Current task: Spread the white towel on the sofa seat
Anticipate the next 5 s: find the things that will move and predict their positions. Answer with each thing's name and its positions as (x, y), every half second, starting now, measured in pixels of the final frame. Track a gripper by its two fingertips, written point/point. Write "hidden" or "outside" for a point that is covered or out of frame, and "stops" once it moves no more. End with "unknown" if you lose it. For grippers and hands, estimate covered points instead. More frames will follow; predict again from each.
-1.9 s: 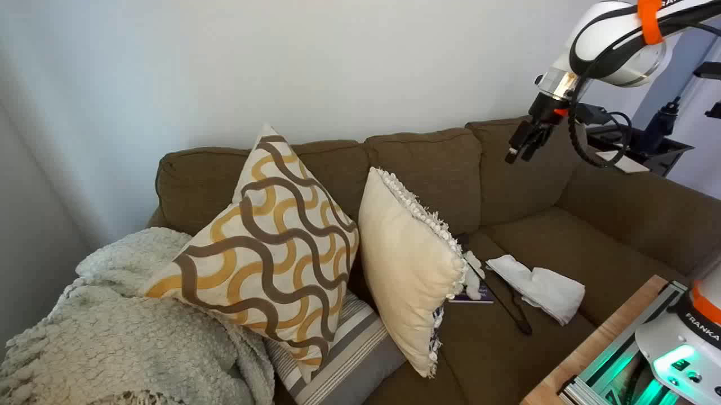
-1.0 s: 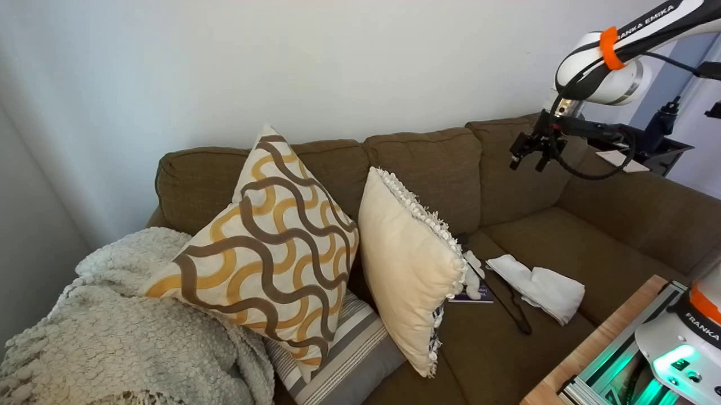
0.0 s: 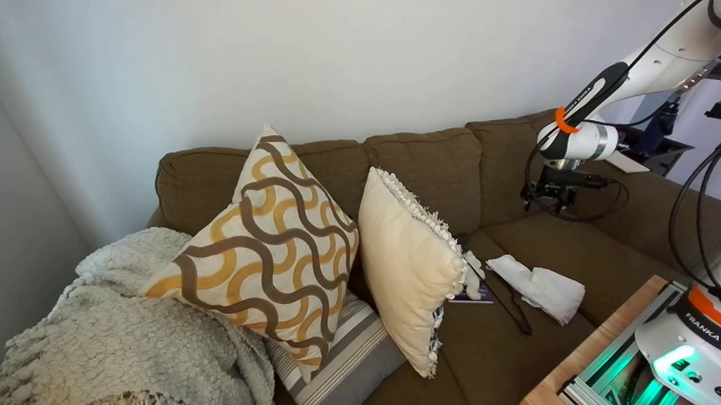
gripper: (555, 214)/(527, 211) (547, 224)/(519, 219) (532, 246)/(508, 241) (525, 252)/(502, 248) (516, 259)/(495, 254) (520, 262)/(497, 257) (516, 259)/(494, 254) (512, 263)/(492, 259) (506, 268)/(493, 266) (504, 269)/(502, 269) (524, 269)/(522, 269)

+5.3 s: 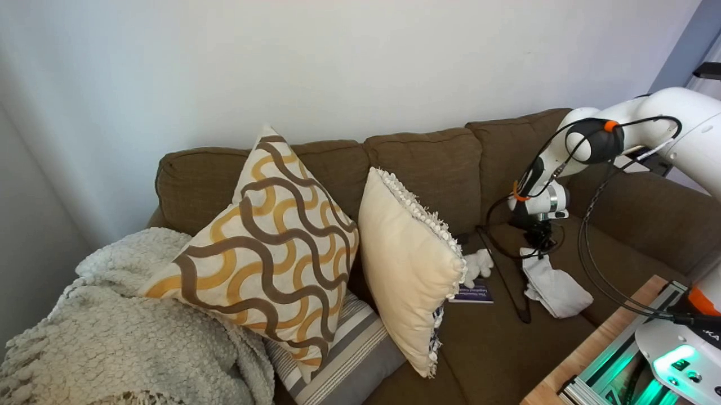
white towel: (554, 286) (555, 266) (550, 251) (547, 240) (545, 231) (541, 241) (539, 247) stops
gripper: (540, 259)/(539, 259) (552, 220)/(551, 219) (552, 210)/(551, 210) (553, 192)/(552, 191) (557, 186)/(557, 185) (559, 199)/(555, 194) (563, 208)/(555, 194) (537, 223)/(526, 210) (567, 260)/(553, 249) (575, 264)/(563, 253) (551, 264)/(548, 250)

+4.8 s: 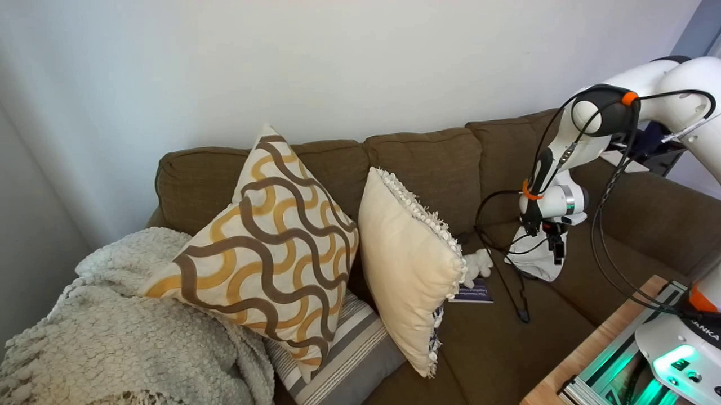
white towel: (539, 247) (539, 247) (539, 247) (539, 247) (539, 247) (539, 247) (542, 244) (546, 228) (542, 224) (536, 233) (539, 232)
gripper: (558, 264)/(552, 251) (546, 267)/(547, 253) (543, 268)/(545, 254) (530, 268)/(534, 255) (527, 270)/(529, 264) (526, 268)/(526, 267) (538, 262)/(539, 262) (526, 246)/(526, 245) (516, 250)/(515, 249) (516, 262)/(512, 256) (536, 262)/(530, 248)

